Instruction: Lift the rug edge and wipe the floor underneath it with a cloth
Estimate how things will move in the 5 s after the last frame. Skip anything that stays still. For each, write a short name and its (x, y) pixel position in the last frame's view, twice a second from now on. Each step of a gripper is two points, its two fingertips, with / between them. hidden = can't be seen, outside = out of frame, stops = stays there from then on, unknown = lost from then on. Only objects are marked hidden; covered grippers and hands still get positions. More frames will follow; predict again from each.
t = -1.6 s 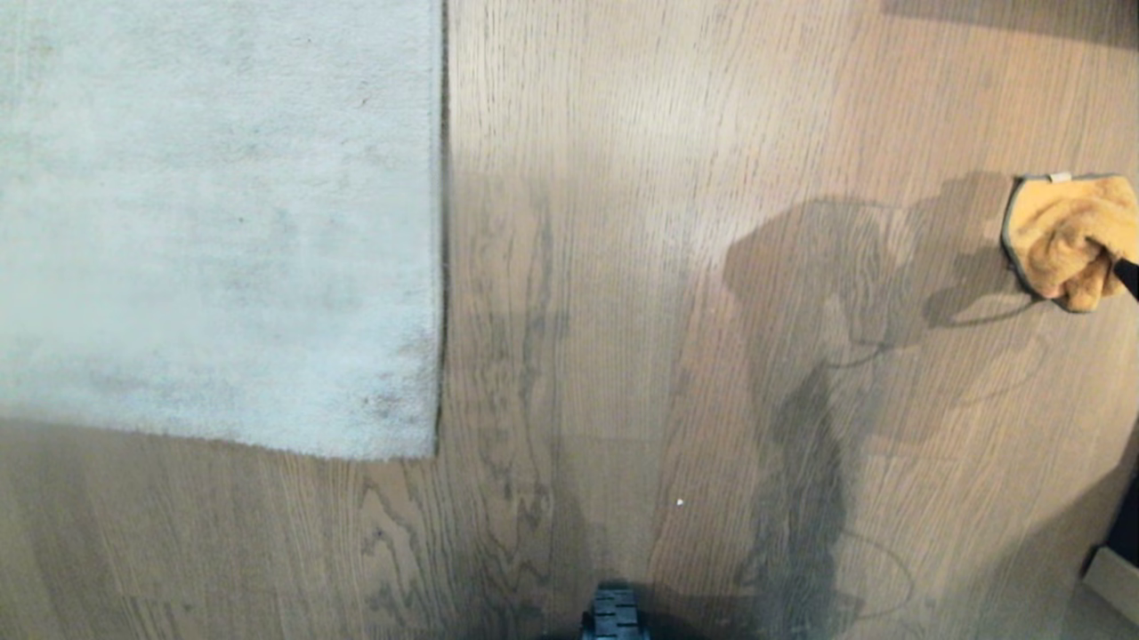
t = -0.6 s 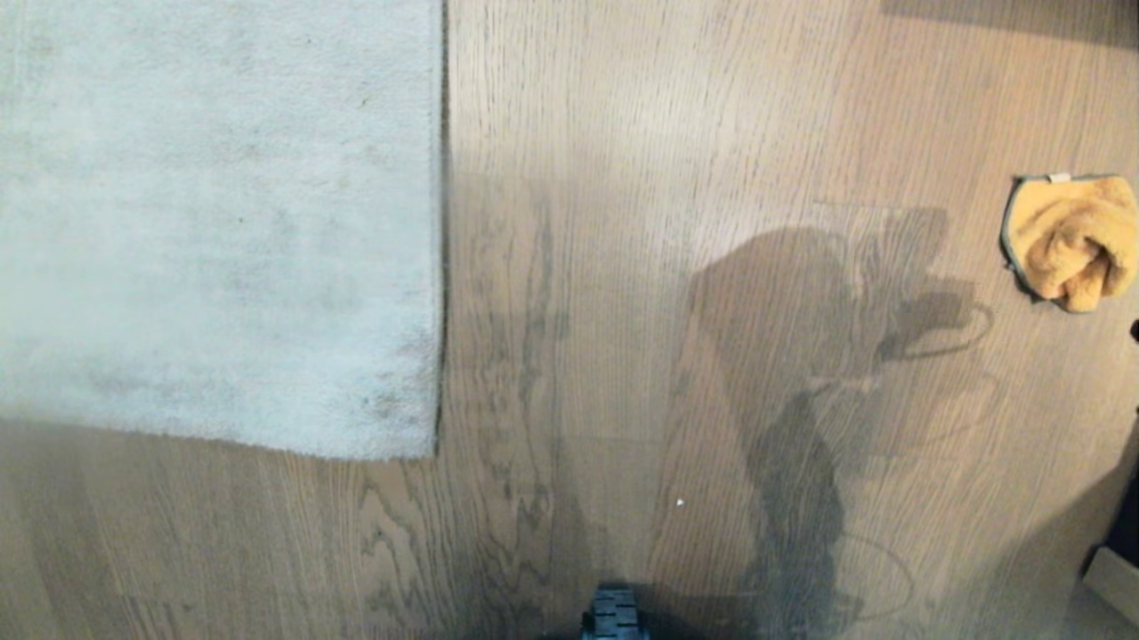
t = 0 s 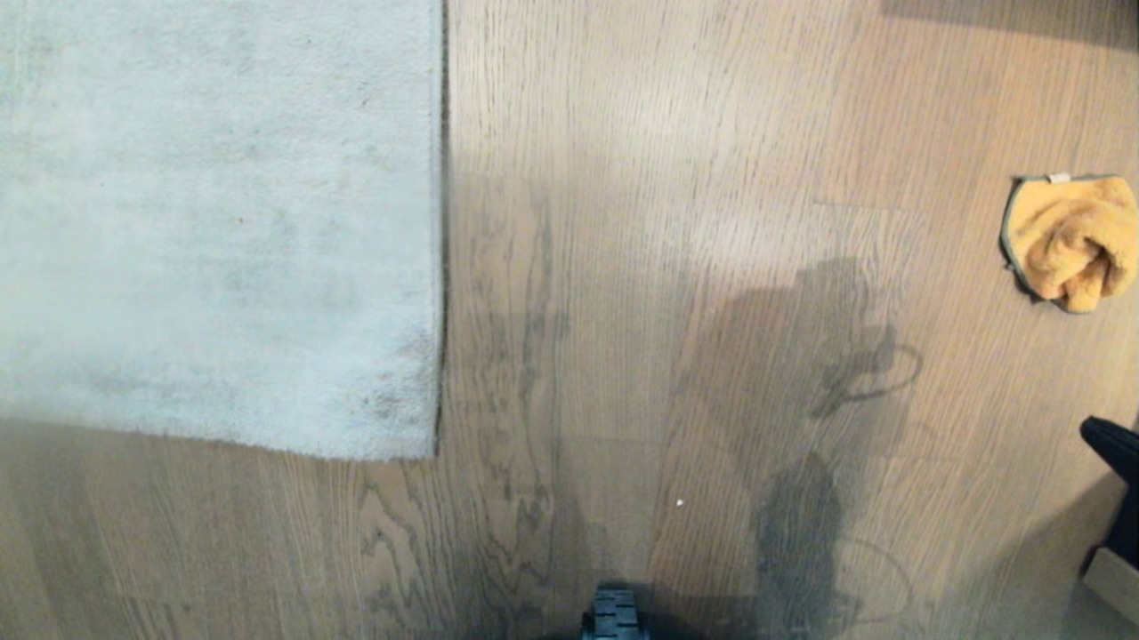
robot's right gripper: (1104, 424)/(1106, 423) outside outside outside stops

